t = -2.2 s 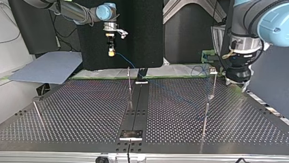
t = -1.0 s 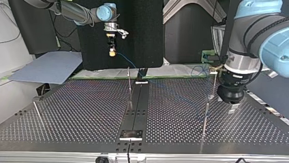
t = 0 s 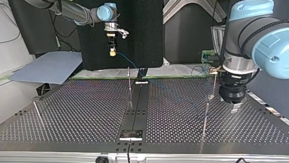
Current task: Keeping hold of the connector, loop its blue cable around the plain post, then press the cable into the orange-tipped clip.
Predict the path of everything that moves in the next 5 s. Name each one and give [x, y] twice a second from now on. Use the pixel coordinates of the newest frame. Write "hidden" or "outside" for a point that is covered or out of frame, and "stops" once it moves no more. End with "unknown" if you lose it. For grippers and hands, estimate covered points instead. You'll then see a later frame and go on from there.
robot's left gripper: [230, 106] [200, 110] [178, 106] [176, 103] [183, 101] [188, 96] [186, 97] [185, 97] [187, 102] [184, 99] [176, 93]

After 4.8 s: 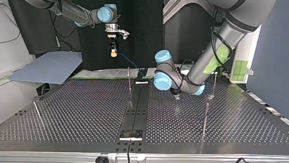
robot's left gripper: [179, 96] [173, 91] [168, 90] [163, 86] [158, 80] [151, 76] [148, 75] [146, 75] [145, 72] [142, 73] [142, 74]

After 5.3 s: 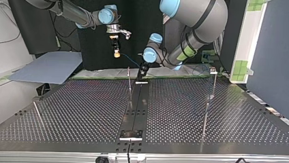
small cable connector: [117, 55] [117, 55] [116, 56] [115, 56] [114, 57] [110, 58] [109, 59] [108, 60] [108, 62] [107, 63] [107, 64]
robot's left gripper: [142, 73] [142, 72] [142, 72] [140, 72] [138, 71] [137, 69] [137, 74] [138, 76] [139, 77] stops
robot's right gripper: [118, 55] [117, 55] [117, 55] [116, 56] [114, 56] [110, 57] [110, 59] [109, 59] [109, 61] [108, 63] [107, 63]

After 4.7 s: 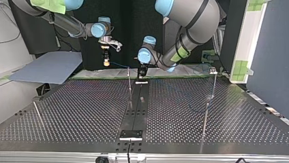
robot's left gripper: [141, 78] [141, 77] [142, 77] [143, 73] [138, 66] [133, 63] stops

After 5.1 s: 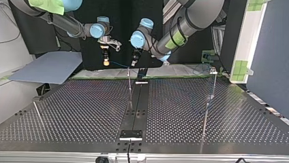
small cable connector: [107, 63] [109, 62] [110, 61] [112, 60] [114, 59] [114, 60] [114, 60] [114, 59] [115, 58] [117, 58] [118, 58]
robot's left gripper: [134, 63] [135, 64] [135, 64] [136, 64] [137, 65] [136, 65] [136, 65] [136, 64] [142, 63] [145, 64] [143, 66]
robot's right gripper: [107, 62] [109, 61] [110, 57] [108, 58] [113, 58] [114, 59] [114, 59] [114, 58] [115, 58] [117, 57] [118, 58]

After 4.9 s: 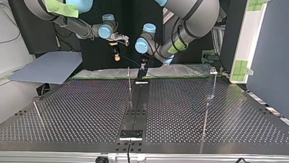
robot's left gripper: [144, 66] [142, 64] [144, 66] [144, 68] [143, 68] [142, 68] [142, 68] [145, 66] [143, 64] [142, 66] [141, 74]

